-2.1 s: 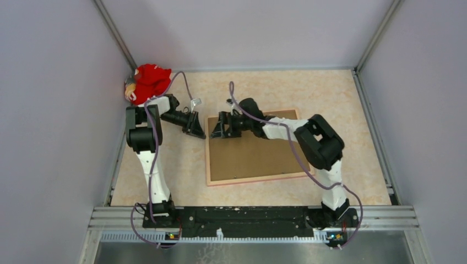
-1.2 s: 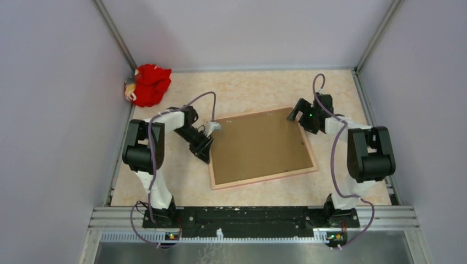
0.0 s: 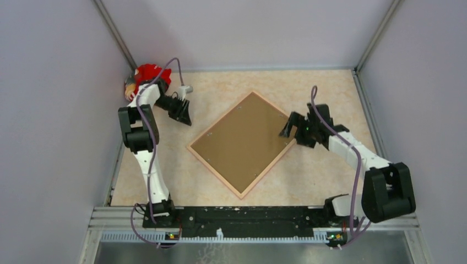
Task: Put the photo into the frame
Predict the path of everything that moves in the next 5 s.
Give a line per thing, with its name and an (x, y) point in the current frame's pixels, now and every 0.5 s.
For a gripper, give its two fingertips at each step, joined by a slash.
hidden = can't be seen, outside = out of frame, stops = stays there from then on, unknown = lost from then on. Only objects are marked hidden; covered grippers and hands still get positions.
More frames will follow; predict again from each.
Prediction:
pink picture frame with photo: (247, 142) (250, 145) (253, 147) stops
robot's left gripper: (189, 123)/(192, 124) (201, 142)/(203, 143) (206, 151)/(208, 152) (211, 148)/(212, 148) (211, 148)/(212, 148) (211, 148)/(212, 148) (211, 148)/(212, 148) (211, 148)/(212, 148) (211, 148)/(212, 148) (209, 148)/(211, 148) (208, 152)/(210, 152)
robot's right gripper: (280, 134)/(297, 142) (274, 149)/(288, 158) (285, 126)/(301, 135) (237, 148)/(252, 148) (212, 157)/(226, 155) (206, 159)/(220, 157) (203, 157)/(216, 156) (202, 156)/(215, 156) (202, 156)/(215, 155) (221, 138)/(237, 139) (259, 129)/(275, 135)

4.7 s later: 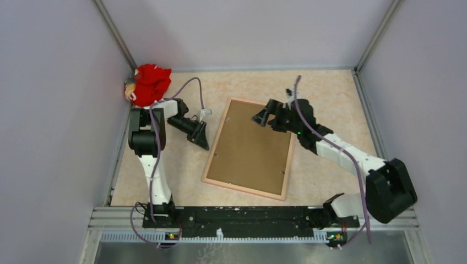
robot's left gripper: (207, 148)/(209, 149) (212, 160)/(213, 161) (214, 136)/(215, 136) (220, 134)/(222, 134) (221, 136)/(222, 135) (221, 136)/(222, 135) (221, 136)/(222, 135) (221, 136)/(222, 135) (213, 139)/(216, 139) (215, 152)/(217, 154) (218, 170)/(221, 174)
robot's right gripper: (252, 118)/(267, 122) (251, 127)/(266, 132) (228, 123)/(242, 126) (224, 121)/(236, 125) (220, 119)/(231, 124) (219, 119)/(230, 123) (219, 117)/(229, 123) (218, 116)/(229, 122) (262, 100)/(276, 110) (286, 122)/(300, 134) (247, 97)/(261, 104)

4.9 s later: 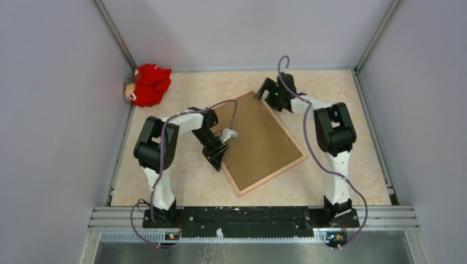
pink picture frame with photo: (250, 141) (245, 142) (246, 140) (246, 140) (251, 142) (257, 145) (261, 147) stops
robot's left gripper: (217, 166)/(220, 170) (215, 166)/(217, 174) (195, 107)/(202, 112) (196, 113)/(202, 115) (202, 138)/(206, 141) (208, 143)/(211, 145) (213, 135)/(214, 135) stops
robot's right gripper: (253, 98)/(267, 106) (248, 97)/(265, 103) (276, 137)/(293, 144) (275, 152)/(291, 160) (289, 136)/(306, 146) (281, 124)/(298, 132) (230, 123)/(245, 126) (215, 124)/(228, 126) (212, 125)/(223, 128) stops

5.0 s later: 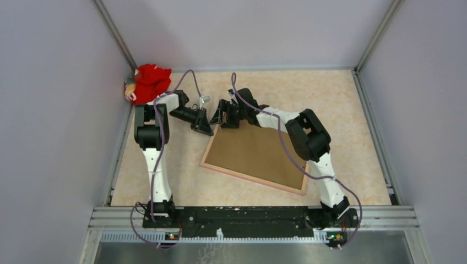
pink picture frame with photo: (261, 147) (261, 147) (261, 147) (261, 147) (261, 147) (263, 147) (254, 143) (252, 143) (251, 136) (251, 133) (252, 129)
robot's left gripper: (213, 135)/(214, 134) (213, 135)/(214, 134) (208, 131)/(214, 129) (192, 126)/(200, 132) (192, 132)/(198, 146) (195, 146)/(195, 167) (196, 137)/(195, 155) (201, 133)/(199, 144) (205, 129)/(204, 135) (205, 128)/(204, 134) (204, 115)/(204, 137)
robot's right gripper: (209, 124)/(220, 127) (209, 124)/(219, 127) (223, 132)/(237, 128) (243, 186)/(254, 172) (247, 183)/(253, 174) (250, 176)/(250, 176) (232, 157)/(232, 157) (231, 155)/(232, 154) (235, 153)/(244, 138) (253, 161)/(259, 144) (255, 146)/(257, 141)

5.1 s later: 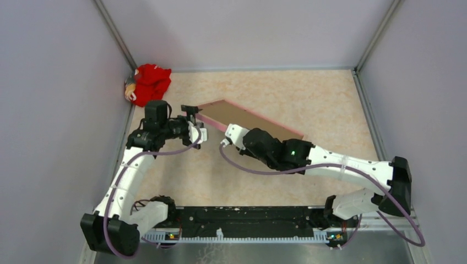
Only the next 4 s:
pink picture frame with photo: (252, 128) (250, 101) (254, 118) (250, 140) (251, 144) stops
robot's left gripper: (202, 110)/(204, 133) (184, 87)/(195, 106) (185, 106)/(196, 121) (185, 114)/(197, 127) (187, 117)/(198, 128) (181, 125)/(196, 132) stops
robot's right gripper: (253, 141)/(255, 137) (255, 92)/(259, 91) (275, 120)/(278, 120) (278, 144)/(281, 145) (283, 139)/(299, 143) (312, 128)/(333, 135) (327, 130)/(347, 139) (320, 127)/(341, 132) (321, 123)/(342, 129)

